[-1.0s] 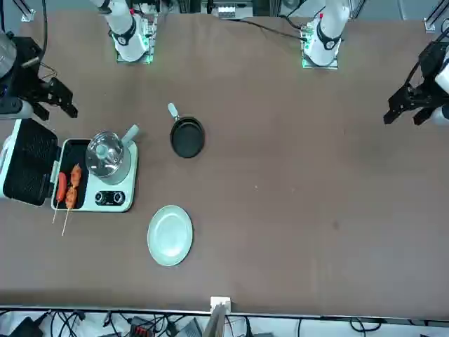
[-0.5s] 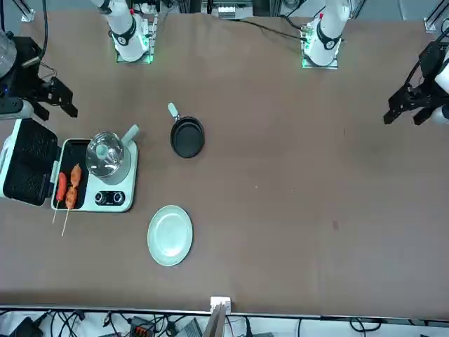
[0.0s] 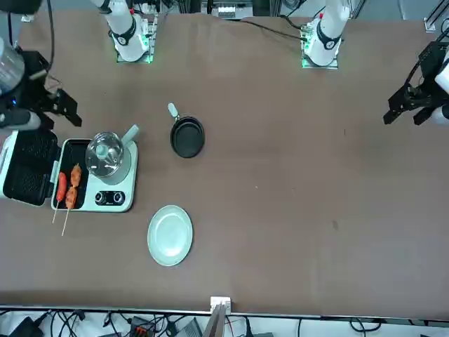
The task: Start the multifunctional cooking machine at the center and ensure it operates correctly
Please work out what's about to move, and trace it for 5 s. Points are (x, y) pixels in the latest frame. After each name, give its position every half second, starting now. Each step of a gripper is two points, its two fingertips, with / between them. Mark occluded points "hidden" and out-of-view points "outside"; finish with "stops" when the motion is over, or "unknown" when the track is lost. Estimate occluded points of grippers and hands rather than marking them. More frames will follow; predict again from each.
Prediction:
left gripper: (79, 125)/(51, 128) (89, 143)/(62, 146) (101, 165)/(77, 168) (116, 191)/(96, 194) (121, 197)/(104, 201) (122, 196)/(108, 201) (123, 196)/(111, 200) (124, 196)/(113, 200) stops

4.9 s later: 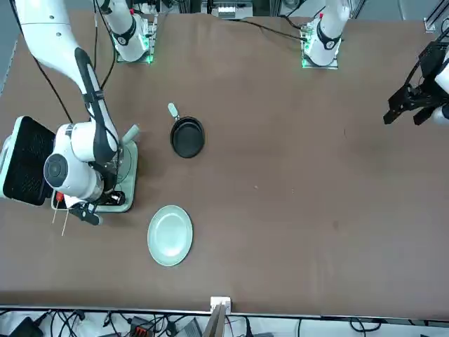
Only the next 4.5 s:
left gripper: (123, 197)/(115, 199) (122, 194)/(116, 201) (120, 193)/(117, 201) (119, 193)/(118, 201) (117, 193)/(119, 201) (116, 193)/(120, 201) (104, 185)/(110, 195) (93, 177)/(99, 189) (82, 165)/(84, 178) (73, 142)/(55, 150)

